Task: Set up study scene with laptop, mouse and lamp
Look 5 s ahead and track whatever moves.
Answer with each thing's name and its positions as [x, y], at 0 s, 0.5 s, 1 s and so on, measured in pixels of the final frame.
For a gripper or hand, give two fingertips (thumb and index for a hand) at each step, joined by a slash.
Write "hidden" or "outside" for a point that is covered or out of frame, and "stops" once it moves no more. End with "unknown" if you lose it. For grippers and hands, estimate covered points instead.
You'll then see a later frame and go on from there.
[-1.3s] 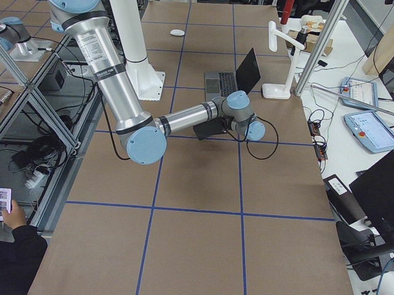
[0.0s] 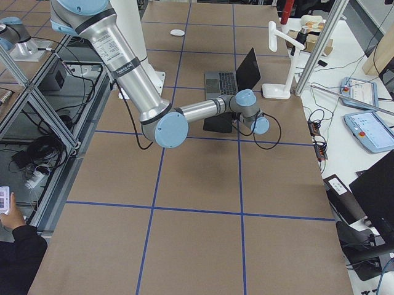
robot's left gripper: outside outside outside outside outside outside outside outside outside/[208, 2] [205, 6]/[203, 11] [198, 13]/[197, 18]
robot's right gripper: [232, 105]/[231, 107] [240, 96]/[236, 107] [249, 90]/[244, 105] [252, 97]/[247, 113] [246, 119]/[240, 135] [240, 134]/[232, 151] [233, 161]/[231, 180] [227, 187]/[231, 208] [222, 193]/[228, 214] [220, 192]/[226, 213] [219, 189]/[226, 210]

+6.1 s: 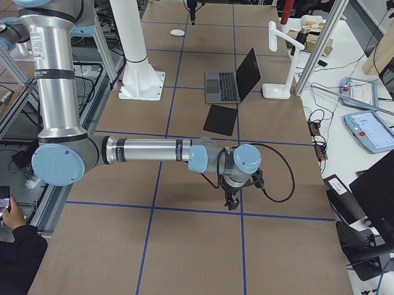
white computer mouse: [177, 33] [177, 33] [177, 33] [177, 33] [177, 33] [177, 33] [178, 35] [178, 37] [179, 41] [181, 47] [184, 52]
human hand on the right: [5, 209]/[12, 195] [6, 208]/[14, 197] [12, 203]/[20, 198] [16, 202]/[20, 196] [13, 203]/[18, 197] [10, 205]/[16, 198] [8, 207]/[15, 198] [6, 209]/[15, 198] [5, 210]/[15, 199] stops
robot's left gripper: [195, 20]/[194, 26] [188, 24]/[187, 29] [183, 27]/[181, 33] [181, 30]/[179, 35] [180, 31]/[178, 37] [180, 33]/[178, 37] [180, 34]/[178, 37] [181, 38]/[179, 41] [181, 40]/[180, 44] [184, 46]/[182, 50] [187, 52]/[185, 56]

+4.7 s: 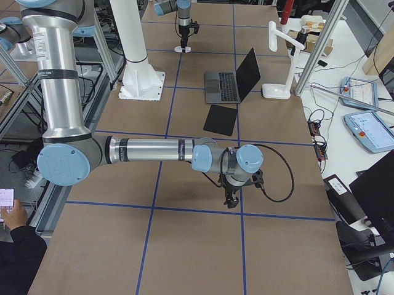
white computer mouse: [182, 49] [186, 54] [190, 60] [195, 67] [200, 74] [206, 80] [212, 86] [217, 92] [219, 98] [220, 103] [221, 107]
robot's left gripper: [185, 49]/[184, 53] [188, 54]/[187, 58] [194, 60]/[192, 64] [199, 68]/[198, 73] [202, 74]/[201, 80] [209, 80]/[208, 86] [217, 86]/[216, 92] [221, 91]/[219, 97] [223, 96]/[221, 103] [224, 102]/[223, 108] [225, 105]/[224, 112]
robot's right gripper: [220, 183]/[226, 203] [220, 183]/[226, 203] [222, 183]/[228, 203] [223, 182]/[229, 201] [225, 181]/[231, 200] [225, 181]/[231, 200] [227, 180]/[234, 200] stops

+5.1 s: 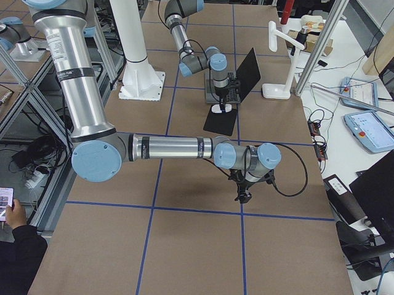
human hand on the right: [8, 206]/[15, 199] [12, 206]/[18, 201] [17, 206]/[21, 203] [24, 208]/[29, 205] [30, 209]/[36, 208] [26, 210]/[32, 207] [16, 210]/[23, 205] outside outside outside outside
robot's left gripper: [225, 106]/[224, 113] [223, 108]/[223, 115] [224, 109]/[224, 115] [224, 107]/[224, 115] [224, 105]/[224, 115] [224, 96]/[224, 105] [223, 73]/[222, 81] [227, 46]/[225, 52] [227, 18]/[224, 24] [224, 7]/[221, 12] [223, 7]/[221, 12]
robot's right gripper: [230, 180]/[236, 199] [230, 180]/[236, 199] [230, 180]/[236, 199] [230, 180]/[236, 199] [230, 180]/[237, 199] [233, 179]/[239, 198] [235, 178]/[242, 197] [241, 175]/[248, 193] [244, 175]/[252, 194] [245, 178]/[253, 198] [244, 180]/[251, 200]

